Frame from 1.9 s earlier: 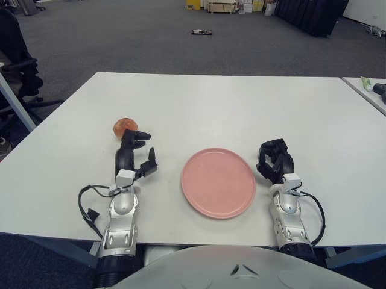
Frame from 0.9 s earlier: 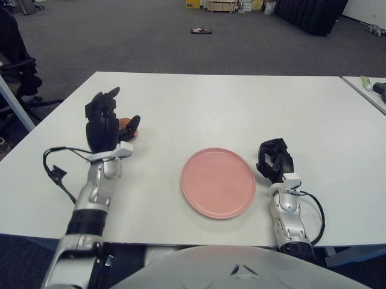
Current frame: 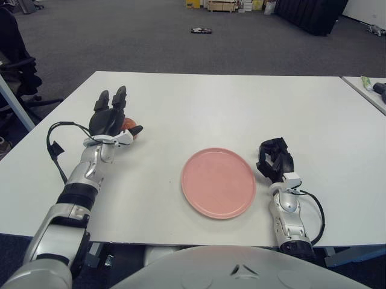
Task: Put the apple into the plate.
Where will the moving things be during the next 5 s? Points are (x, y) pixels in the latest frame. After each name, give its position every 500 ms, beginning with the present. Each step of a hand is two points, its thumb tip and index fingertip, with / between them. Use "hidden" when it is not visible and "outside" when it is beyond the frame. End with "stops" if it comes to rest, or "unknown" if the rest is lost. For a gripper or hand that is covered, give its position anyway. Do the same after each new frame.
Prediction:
red-yellow apple: (125, 129) (127, 129) (127, 129) (126, 129) (125, 128) (125, 129) (124, 129) (124, 128) (124, 123) (125, 116) (117, 115)
left robot hand: (142, 127)/(124, 86) (143, 138)/(131, 99) (143, 140)/(133, 105) (141, 138)/(133, 109) (137, 138)/(133, 114) (134, 141)/(134, 119) (132, 141)/(135, 120) (131, 141)/(136, 122) (131, 137)/(139, 122) (139, 120)/(147, 111) (149, 113)/(157, 107)

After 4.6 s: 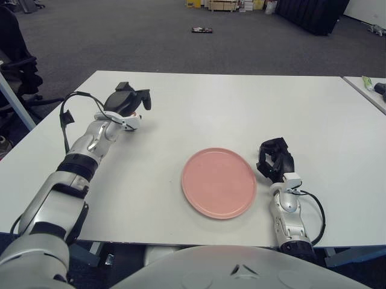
red-yellow apple: (125, 115) (115, 115) (107, 113) (111, 107) (122, 107) (117, 107) (113, 108) (113, 107) (119, 109) stops
left robot hand: (141, 117)/(148, 109) (151, 112)/(160, 106) (159, 109)/(168, 104) (155, 108)/(160, 99) (144, 101)/(132, 72) (137, 101)/(116, 76) (130, 100)/(101, 81) (128, 102)/(95, 86) (132, 105)/(104, 90) (133, 107)/(107, 95) (133, 106)/(106, 93)

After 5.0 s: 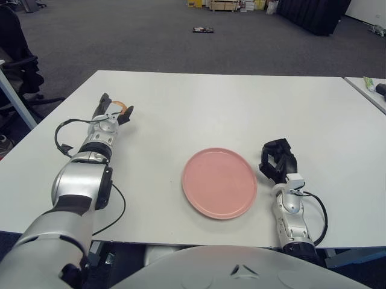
red-yellow apple: (117, 110) (120, 107) (120, 108) hidden (122, 121) (124, 126) (122, 131) (122, 132) (121, 133) stops
left robot hand: (133, 106)/(106, 93) (134, 106)/(110, 93) (134, 108)/(114, 95) (136, 113)/(119, 100) (137, 114)/(126, 105) (139, 115)/(132, 113) (140, 117)/(134, 116) (136, 122)/(136, 120) (134, 127)/(134, 120) (132, 132)/(131, 121) (130, 137)/(129, 122)

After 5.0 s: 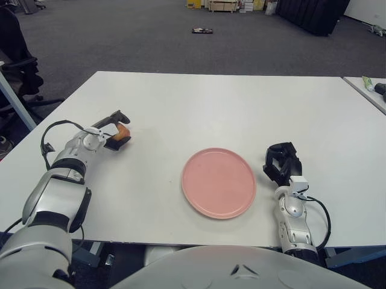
red-yellow apple: (119, 134) (117, 133) (115, 133) (116, 133) (118, 132) (120, 132) (120, 132) (121, 132) (123, 131) (131, 119) (143, 103)
left robot hand: (130, 137)/(129, 122) (129, 135)/(123, 117) (127, 132)/(117, 114) (129, 134)/(120, 117) (130, 137)/(125, 120) (131, 139)/(129, 122) (130, 139)/(130, 122) (130, 140)/(132, 123) (132, 139)/(136, 123) (139, 129)/(146, 112) (151, 114)/(159, 98)

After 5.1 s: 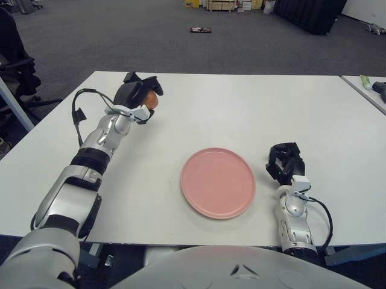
red-yellow apple: (146, 100) (170, 103) (193, 116) (206, 139) (207, 152) (209, 164) (210, 169) stops
left robot hand: (153, 111)/(162, 95) (175, 115)/(186, 99) (196, 130)/(210, 115) (207, 153)/(224, 142) (206, 165)/(225, 156) (205, 177)/(226, 170) (204, 180)/(229, 166) (204, 177)/(234, 150) (202, 170)/(232, 133) (187, 147)/(205, 111) (174, 129)/(180, 97)

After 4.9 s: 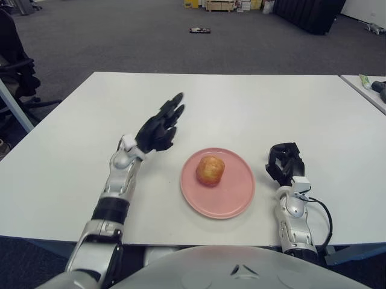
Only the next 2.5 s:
left robot hand: (176, 128)/(183, 93) (166, 134)/(169, 111) (157, 140)/(159, 127) (153, 142)/(161, 137) (158, 144)/(162, 139) (161, 146)/(163, 141)

